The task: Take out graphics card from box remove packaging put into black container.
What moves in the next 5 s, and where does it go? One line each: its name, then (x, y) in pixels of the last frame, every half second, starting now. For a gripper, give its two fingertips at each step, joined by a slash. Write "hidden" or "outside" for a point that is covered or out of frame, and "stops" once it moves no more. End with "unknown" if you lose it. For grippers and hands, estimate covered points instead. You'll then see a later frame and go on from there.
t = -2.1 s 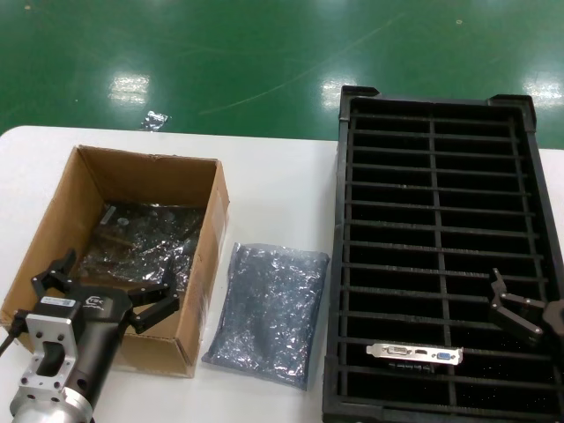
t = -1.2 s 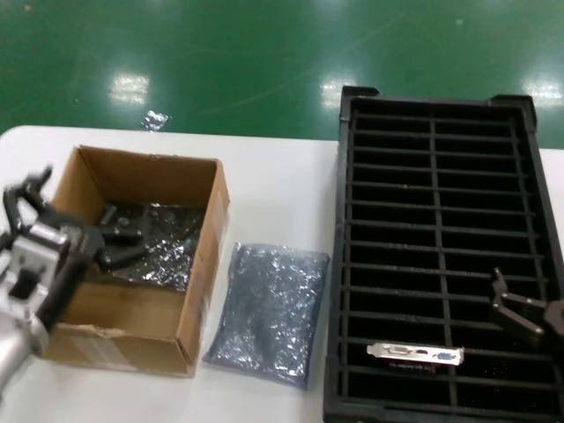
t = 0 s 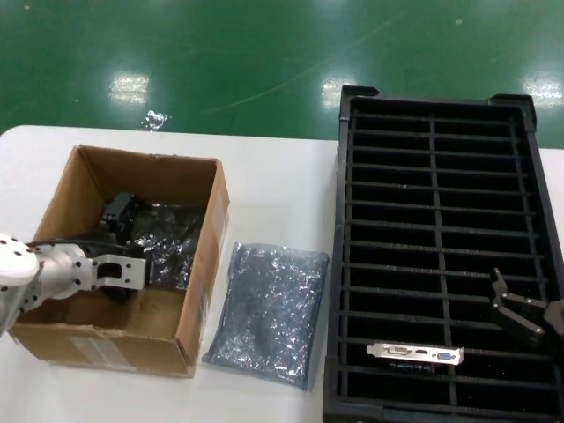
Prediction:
graphics card: (138, 241) (141, 235) (141, 232) (141, 228) (135, 217) (119, 182) (135, 179) (171, 205) stops
translucent anti-static bag: (146, 245) (150, 241) (151, 237) (150, 233) (145, 221) (132, 185) (150, 184) (187, 211) stops
robot's left gripper: (142, 199)/(142, 270) (139, 191)/(139, 254) (138, 208)/(138, 246) (135, 217)/(135, 234) (123, 202)/(123, 207) (95, 139)/(95, 144) (115, 155)/(115, 160) (166, 186)/(167, 191) stops
robot's right gripper: (501, 269)/outside (501, 269)/outside (501, 269)/outside (501, 269)/outside (501, 269)/outside (501, 269)/outside (501, 269)/outside (500, 268)/outside (430, 234)/(523, 228) (411, 236)/(493, 221) (376, 255)/(428, 233)

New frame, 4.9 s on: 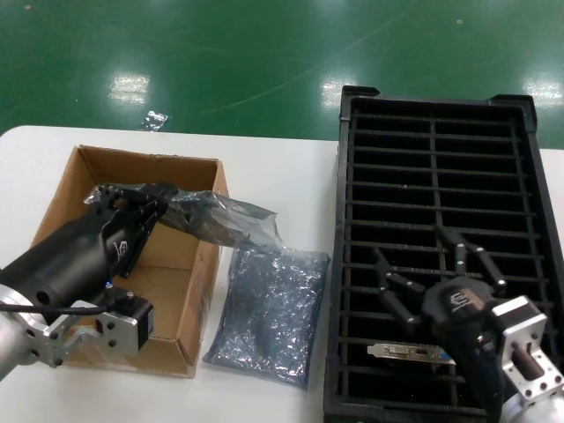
robot's right gripper: (383, 252)/(444, 229) (350, 265)/(380, 249) (299, 257)/(306, 251) (265, 236)/(268, 233) (248, 236)/(251, 232) (256, 224)/(259, 220) (262, 223)/(264, 220) (231, 242)/(233, 237) (236, 224)/(238, 220) (230, 236)/(232, 232) (228, 238)/(231, 232)

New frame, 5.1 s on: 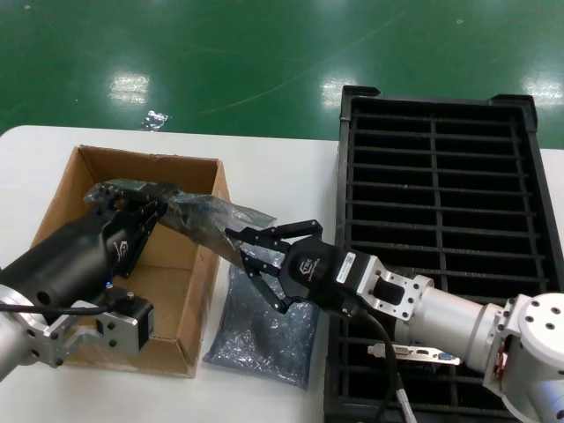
graphics card: (173, 209) (172, 209) (171, 209) (170, 209) (170, 210) (170, 211) (170, 211) (183, 215) (228, 223) (300, 221) (396, 248)
translucent anti-static bag: (188, 219) (188, 220) (186, 220) (185, 218) (186, 220) (187, 222) (187, 222) (188, 217) (196, 207) (211, 195) (206, 195)
robot's right gripper: (227, 239)/(232, 231) (216, 247)/(229, 222) (207, 244)/(222, 217) (209, 239)/(216, 228) (209, 240)/(213, 233) (202, 246)/(209, 234) (201, 234)/(210, 221) (217, 234)/(224, 223) (239, 237)/(246, 226) (330, 237)/(337, 226) (439, 272)/(447, 260)

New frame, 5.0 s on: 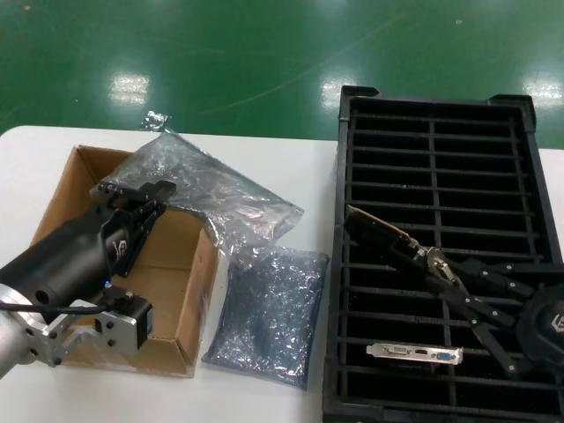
graphics card: (403, 249) (404, 246) (409, 282) (415, 318) (429, 327) (424, 321) (427, 320) (425, 318) (425, 322) (426, 327) (423, 323)
robot's right gripper: (441, 272)/(449, 260) (435, 267)/(443, 255) (397, 281)/(401, 267) (429, 314)/(429, 300) (444, 321)/(442, 307) (441, 313)/(439, 300) (449, 318)/(447, 304) (444, 311)/(443, 298) (446, 323)/(444, 309) (446, 323)/(444, 310) (442, 318)/(440, 305)

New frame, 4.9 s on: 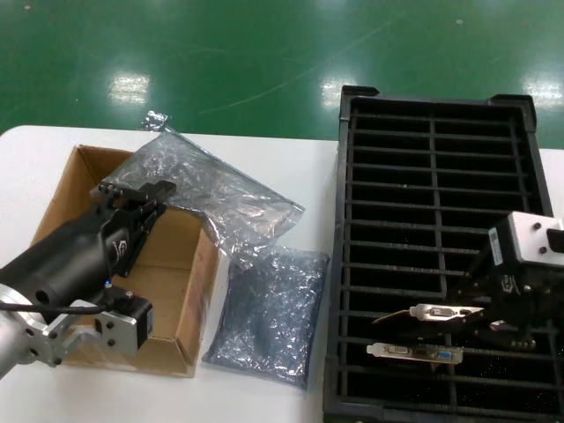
graphics card: (425, 323) (414, 321) (410, 319) (397, 321) (389, 323) stops
translucent anti-static bag: (205, 196) (205, 196) (205, 196) (205, 196) (205, 196) (205, 196) (219, 193) (281, 197) (292, 250) (277, 287) (268, 305)
robot's left gripper: (167, 186)/(167, 191) (167, 186)/(167, 191) (167, 186)/(167, 191) (167, 186)/(167, 191) (167, 186)/(167, 191) (167, 186)/(167, 191) (172, 186)/(172, 191) (233, 199)/(237, 203) (266, 286)/(271, 288) (255, 280)/(267, 284) (173, 187)/(208, 209)
robot's right gripper: (444, 319)/(443, 306) (428, 317)/(426, 304) (421, 317)/(418, 302) (421, 331)/(415, 297) (420, 319)/(419, 252) (429, 248)/(481, 170) (465, 198)/(530, 156) stops

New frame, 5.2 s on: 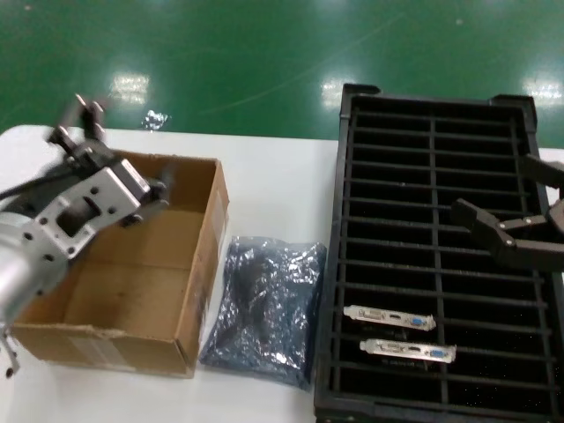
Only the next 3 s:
robot's left gripper: (119, 111)/(161, 159) (73, 73)/(134, 157) (107, 91)/(177, 177) (129, 116)/(209, 192) (124, 145)/(215, 203) (102, 185)/(198, 221) (75, 241)/(170, 253)
robot's right gripper: (465, 198)/(531, 156) (465, 198)/(531, 156) (465, 196)/(537, 160) (468, 200)/(549, 172) (475, 214)/(562, 194) (484, 235)/outside (494, 262)/outside

